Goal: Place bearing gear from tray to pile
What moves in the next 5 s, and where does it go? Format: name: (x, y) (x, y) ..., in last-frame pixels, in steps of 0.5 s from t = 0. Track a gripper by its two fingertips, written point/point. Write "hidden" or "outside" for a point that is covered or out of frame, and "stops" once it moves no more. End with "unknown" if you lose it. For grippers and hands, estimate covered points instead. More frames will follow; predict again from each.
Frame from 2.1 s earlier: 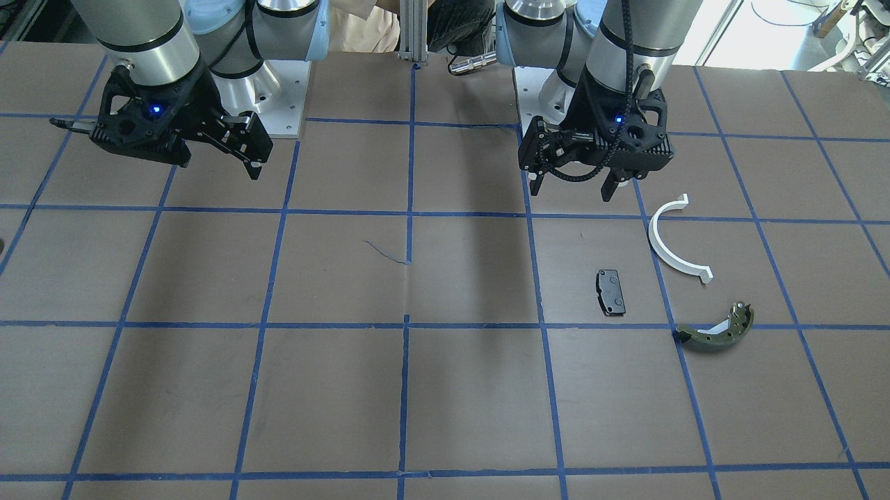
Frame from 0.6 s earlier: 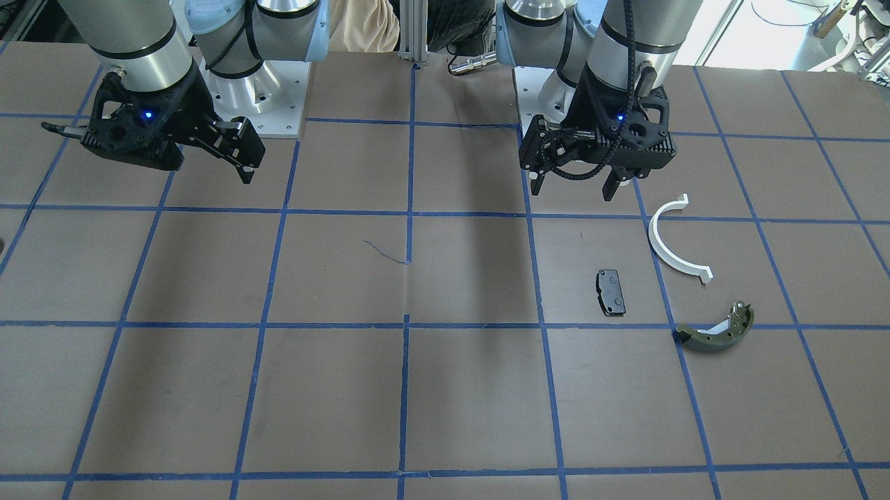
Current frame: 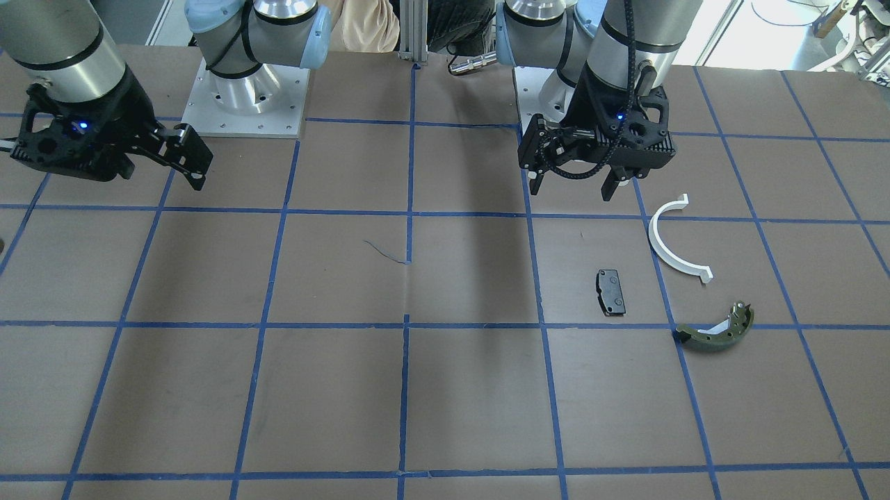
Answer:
robot's right gripper: (195, 184)/(130, 174) (100, 192)/(33, 189) outside outside outside outside outside outside outside outside outside

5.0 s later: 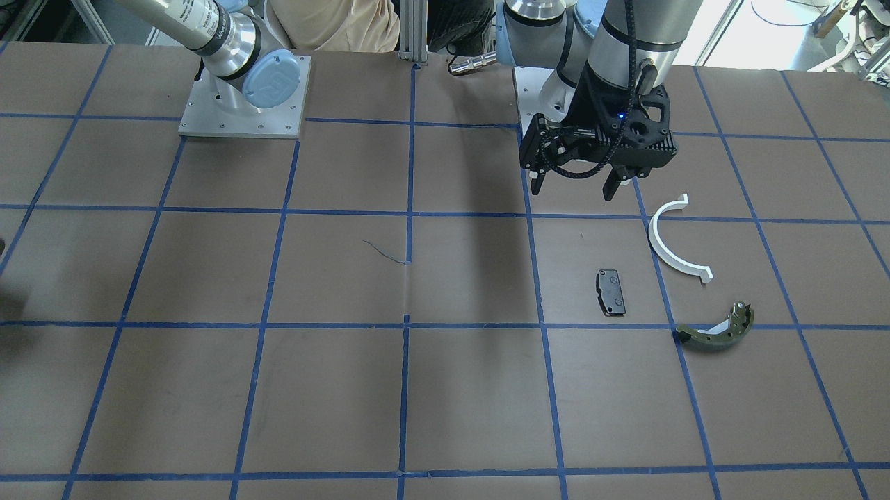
robot's left gripper: (602, 197)/(536, 191) (602, 197)/(536, 191) (602, 196)/(536, 191) (602, 196)/(536, 191) (602, 196)/(536, 190) (602, 196)/(537, 190) (602, 196)/(537, 190) (602, 196)/(536, 190) (598, 199)/(534, 193) (577, 226)/(518, 222) (536, 276)/(483, 270)
robot's right gripper: outside outside (10, 308)/(1, 310) (140, 325)/(132, 326) (279, 311)/(271, 311) (379, 297)/(372, 296) (430, 287)/(423, 287) (443, 289)/(426, 289) (427, 301)/(376, 301) (298, 320)/(241, 322) (161, 309)/(99, 315)

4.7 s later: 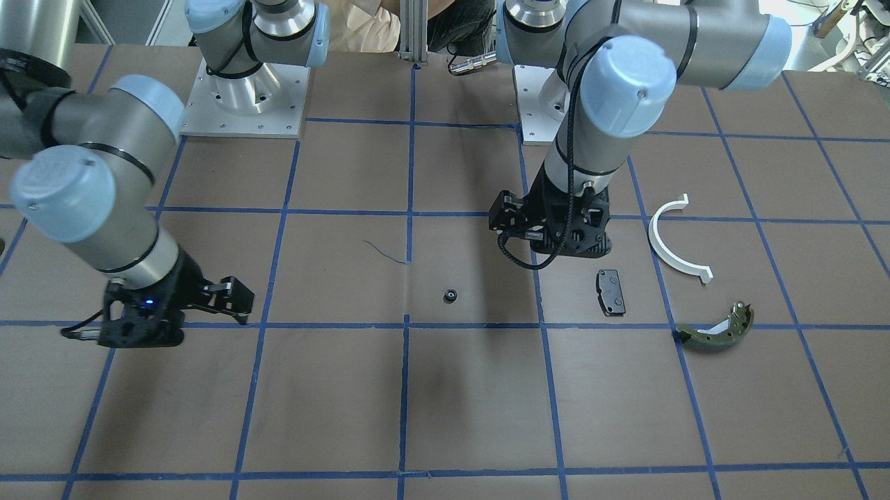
small black bearing gear: (451, 296) hidden hidden hidden hidden hidden hidden hidden hidden hidden (651, 279)
robot's left gripper: (562, 244)/(505, 239) (522, 289)/(472, 285) (478, 297)/(431, 294) (464, 297)/(425, 293) (454, 303)/(442, 302) (525, 322)/(512, 321) (632, 313)/(619, 312) (653, 288)/(641, 286) (659, 279)/(648, 277) (681, 282)/(641, 277) (705, 279)/(652, 272)
robot's right gripper: (245, 319)/(187, 321) (114, 302)/(50, 310) (10, 274)/outside outside outside outside outside outside outside outside outside

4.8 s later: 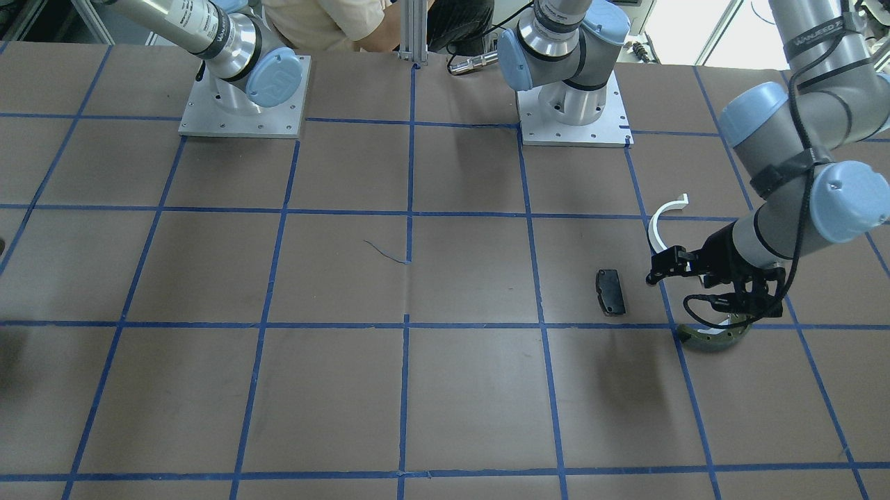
robot's left gripper: (701, 283)/(653, 277) (695, 250)/(634, 244) (668, 199)/(600, 193) (656, 189)/(589, 184) (653, 192)/(586, 188) (653, 196)/(586, 192) (653, 197)/(586, 192) (640, 217)/(577, 213) (562, 266)/(509, 262) (484, 279)/(435, 277) (471, 288)/(424, 286)
robot's right gripper: outside outside (93, 321)/(78, 325) (228, 307)/(213, 309) (345, 298)/(331, 298) (421, 282)/(409, 283) (448, 285)/(433, 286) (442, 295)/(393, 298) (336, 286)/(280, 283) (254, 225)/(192, 221) (230, 186)/(163, 180)

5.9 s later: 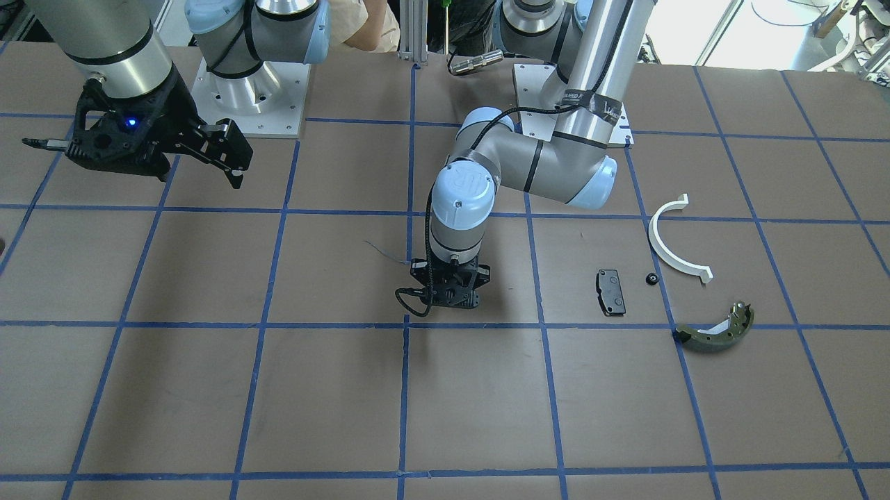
robot's left gripper: (452, 294)/(440, 293) (501, 309)/(488, 309) (612, 312)/(599, 312) (673, 303)/(661, 302) (664, 295)/(653, 294) (676, 301)/(650, 298) (672, 301)/(621, 296) (630, 270)/(567, 265) (616, 211)/(546, 205) (620, 177)/(549, 171) (620, 176)/(550, 170)

